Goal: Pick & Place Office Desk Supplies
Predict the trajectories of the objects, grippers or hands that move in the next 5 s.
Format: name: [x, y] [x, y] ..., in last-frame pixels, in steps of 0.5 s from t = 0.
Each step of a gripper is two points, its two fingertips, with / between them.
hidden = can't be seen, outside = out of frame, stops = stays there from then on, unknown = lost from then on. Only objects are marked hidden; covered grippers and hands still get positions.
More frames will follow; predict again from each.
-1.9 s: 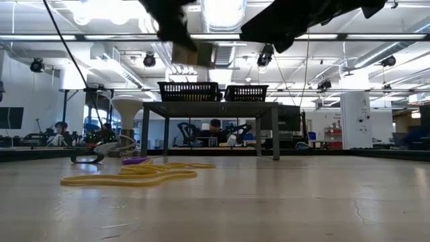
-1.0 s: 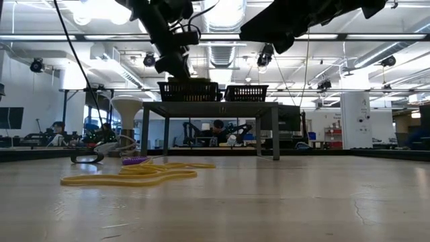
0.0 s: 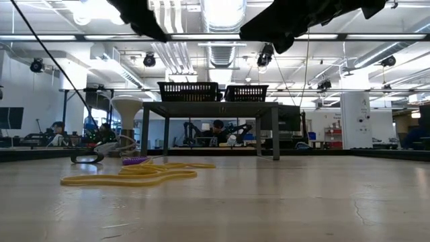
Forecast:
black looped band: [87, 158] [87, 158] [87, 158] [87, 158] [105, 128] [187, 26] hidden hidden hidden hidden hidden
robot's left gripper: [167, 43]/[164, 39] [109, 110]/[104, 109] [89, 144]/[88, 148] [92, 157]/[92, 162] [102, 147]/[102, 147] [197, 24]/[197, 24] [203, 82]/[204, 81] [197, 96]/[198, 95] [191, 74]/[195, 70] [188, 59]/[188, 51] [145, 78]/[140, 72]
robot's right gripper: [241, 33]/[240, 36] [234, 63]/[233, 65] [238, 64]/[237, 66] [237, 63]/[237, 65] [236, 62]/[236, 64] [230, 47]/[229, 50] [230, 47]/[230, 50] [231, 50]/[231, 53] [229, 46]/[229, 49] [218, 103]/[218, 104] [201, 144]/[204, 146]

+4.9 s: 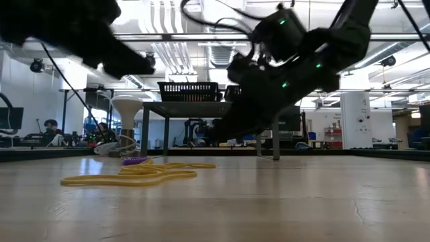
yellow rubber band: [188, 165] [188, 165] [206, 155] [205, 101] hidden hidden hidden hidden hidden hidden hidden
robot's left gripper: [155, 71]/[149, 64] [136, 94]/[134, 88] [137, 93]/[135, 86] [138, 90]/[136, 83] [140, 86]/[138, 78] [140, 86]/[138, 78] [140, 86]/[138, 79] [140, 86]/[138, 79] [140, 88]/[138, 80] [123, 107]/[119, 105] [138, 132]/[130, 132]
robot's right gripper: [209, 138]/[211, 140] [187, 168]/[189, 166] [204, 170]/[204, 170] [210, 72]/[210, 72] [201, 15]/[201, 15] [195, 37]/[195, 37] [199, 85]/[199, 85] [208, 92]/[209, 92] [199, 57]/[202, 59] [210, 32]/[210, 34] [230, 75]/[231, 77]

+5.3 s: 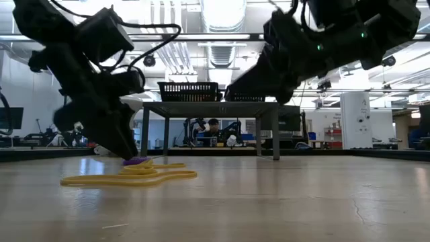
purple coil keychain: [136, 161] [142, 161] [167, 143] [193, 105] [204, 89] [210, 94] [223, 54] [247, 71] [248, 88] [245, 85] hidden
robot's left gripper: [136, 154]/[129, 158] [142, 165]/[140, 166] [172, 131]/[172, 131] [204, 74]/[204, 73] [206, 70]/[206, 69] [213, 61]/[210, 47] [185, 53]/[179, 35] [183, 71]/[181, 58] [183, 72]/[181, 59] [180, 77]/[178, 65] [180, 77]/[178, 65]
robot's right gripper: [231, 89]/[231, 91] [230, 111]/[231, 112] [226, 93]/[227, 97] [225, 74]/[221, 81] [210, 78]/[207, 83] [220, 101]/[220, 101] [234, 48]/[234, 48] [251, 70]/[251, 70] [253, 83]/[253, 83] [246, 77]/[248, 78] [231, 54]/[237, 58]

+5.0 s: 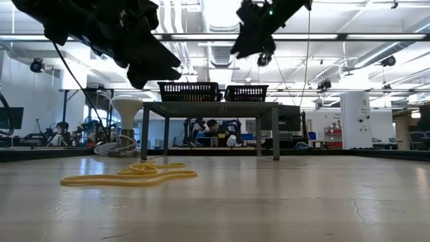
yellow rubber band: [159, 165] [159, 165] [159, 165] [159, 165] [159, 165] [159, 165] [169, 158] [214, 121] [229, 97] [227, 89] [225, 89]
robot's left gripper: [180, 77]/[178, 65] [179, 77]/[178, 66] [179, 78]/[178, 66] [177, 82]/[175, 70] [179, 77]/[177, 65] [138, 48]/[131, 32] [130, 48]/[122, 33] [147, 44]/[142, 30] [181, 50]/[180, 40] [224, 44]/[224, 32] [239, 51]/[241, 45]
robot's right gripper: [231, 54]/[237, 58] [237, 14]/[239, 23] [266, 3]/[264, 16] [276, 40]/[269, 53] [198, 116]/[198, 119] [161, 166]/[160, 164] [180, 165]/[180, 165] [215, 94]/[215, 94] [236, 56]/[236, 56] [234, 49]/[234, 49] [234, 44]/[234, 44]

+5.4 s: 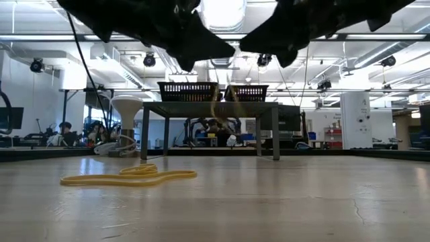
yellow rubber band: [224, 89] [203, 41] [199, 32] [199, 38] [201, 47] [209, 65] [203, 77] [199, 83] [193, 71] [185, 72] [186, 82]
robot's left gripper: [234, 50]/[234, 50] [211, 4]/[211, 3] outside [196, 16]/[196, 16] [212, 17]/[212, 17] [220, 39]/[220, 39] [211, 56]/[211, 56] [207, 74]/[209, 73] [195, 54]/[199, 49] [189, 44]/[191, 42] [193, 82]/[196, 81]
robot's right gripper: [239, 46]/[238, 48] [276, 39]/[273, 48] [300, 41]/[295, 49] [306, 54]/[301, 58] [306, 58]/[301, 61] [302, 47]/[298, 53] [302, 47]/[298, 53] [302, 46]/[298, 53] [286, 51]/[283, 59] [230, 50]/[231, 58] [232, 48]/[233, 53]

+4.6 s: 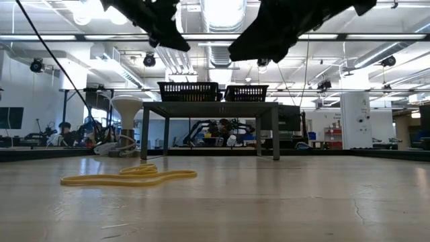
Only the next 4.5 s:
yellow rubber band: [184, 73] [187, 85] [191, 92] [196, 82] [198, 70] hidden hidden hidden hidden hidden
robot's left gripper: [187, 50]/[189, 49] [194, 89]/[198, 88] [196, 95]/[198, 95] [198, 65]/[198, 65] [198, 39]/[198, 39] [194, 75]/[194, 75] [184, 69]/[188, 67] [171, 45]/[171, 41] [135, 68]/[134, 63] [127, 84]/[126, 79]
robot's right gripper: [230, 53]/[231, 59] [234, 50]/[235, 55] [239, 56]/[239, 60] [239, 56]/[239, 59] [236, 53]/[237, 55] [234, 49]/[234, 51] [225, 49]/[226, 53] [193, 108]/[192, 114] [178, 171]/[174, 169] [202, 186]/[201, 186]

